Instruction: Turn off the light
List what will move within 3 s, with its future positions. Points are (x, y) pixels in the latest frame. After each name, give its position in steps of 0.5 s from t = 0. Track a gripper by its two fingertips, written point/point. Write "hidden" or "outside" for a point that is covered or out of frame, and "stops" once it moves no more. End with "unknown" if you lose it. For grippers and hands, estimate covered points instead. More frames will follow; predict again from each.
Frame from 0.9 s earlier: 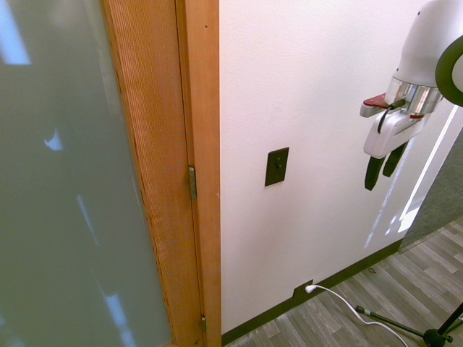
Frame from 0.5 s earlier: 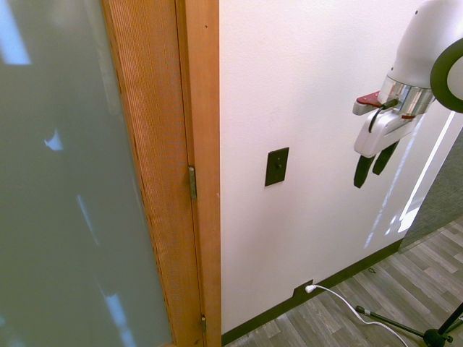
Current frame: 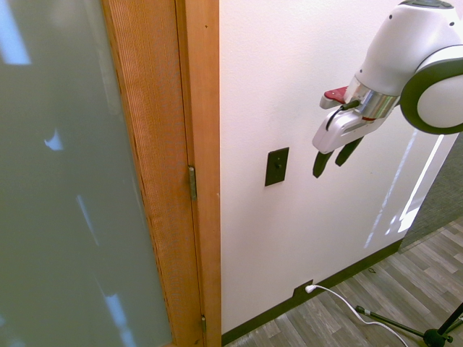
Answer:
robot gripper: (316, 177)/(338, 166) (291, 174)/(316, 165) (276, 172)/(300, 165) (277, 172)/(295, 166) (278, 171)/(290, 168) (277, 167)/(280, 166) (277, 171)/(280, 170)

